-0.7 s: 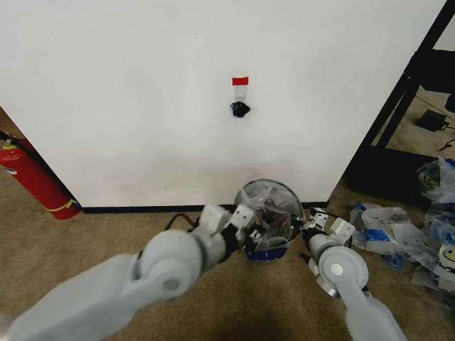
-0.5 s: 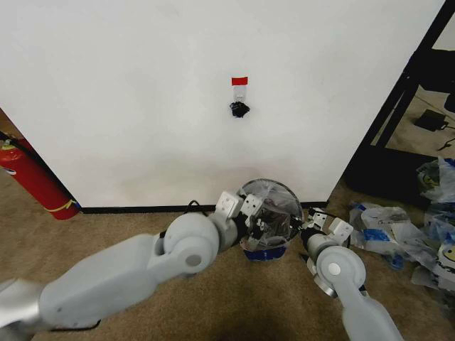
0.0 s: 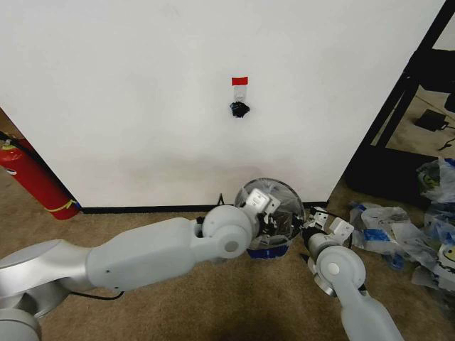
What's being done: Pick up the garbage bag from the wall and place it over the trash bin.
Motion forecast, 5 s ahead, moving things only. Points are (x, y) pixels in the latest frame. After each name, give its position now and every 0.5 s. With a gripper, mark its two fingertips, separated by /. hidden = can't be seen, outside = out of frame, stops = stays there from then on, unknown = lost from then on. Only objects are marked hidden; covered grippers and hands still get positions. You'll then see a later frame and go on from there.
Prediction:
blue trash bin: (269, 217) (265, 219) (261, 221) (258, 223) (255, 226) (252, 229) (250, 230) (252, 228) (253, 227) (248, 231) (243, 237)
translucent garbage bag: (268, 213) (264, 215) (260, 217) (256, 219) (254, 222) (252, 225) (249, 227) (251, 225) (252, 223) (247, 226) (242, 232)
robot's left gripper: (273, 219)/(273, 219) (272, 221)/(272, 221) (260, 222)/(260, 222) (255, 226)/(255, 226) (253, 227)/(253, 227) (250, 229)/(250, 229) (247, 230)/(247, 230) (249, 229)/(249, 229) (267, 223)/(267, 223) (252, 197)/(253, 197) (195, 178)/(195, 178)
robot's right gripper: (295, 213)/(295, 213) (292, 216)/(291, 216) (287, 218)/(287, 218) (285, 219)/(284, 219) (284, 220)/(283, 220) (282, 219)/(282, 219) (282, 219)/(282, 219) (281, 221)/(281, 221) (282, 221)/(282, 221) (278, 225)/(278, 225) (271, 234)/(271, 234)

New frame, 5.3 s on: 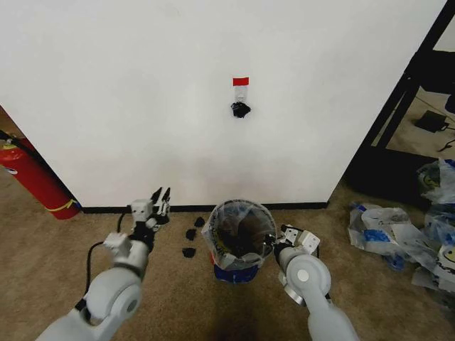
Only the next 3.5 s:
blue trash bin: (240, 240) (237, 245) stops
translucent garbage bag: (240, 235) (236, 240) (234, 244) stops
robot's left gripper: (158, 190)/(166, 190) (112, 196)/(137, 192) (109, 208)/(140, 202) (109, 210)/(140, 203) (111, 208)/(142, 201) (113, 208)/(145, 202) (116, 213)/(148, 209) (121, 216)/(155, 214)
robot's right gripper: (267, 235)/(267, 235) (264, 242)/(264, 241) (264, 242)/(262, 240) (270, 243)/(257, 234) (278, 241)/(258, 228) (277, 238)/(258, 227) (331, 213)/(302, 211) (350, 223)/(315, 222)

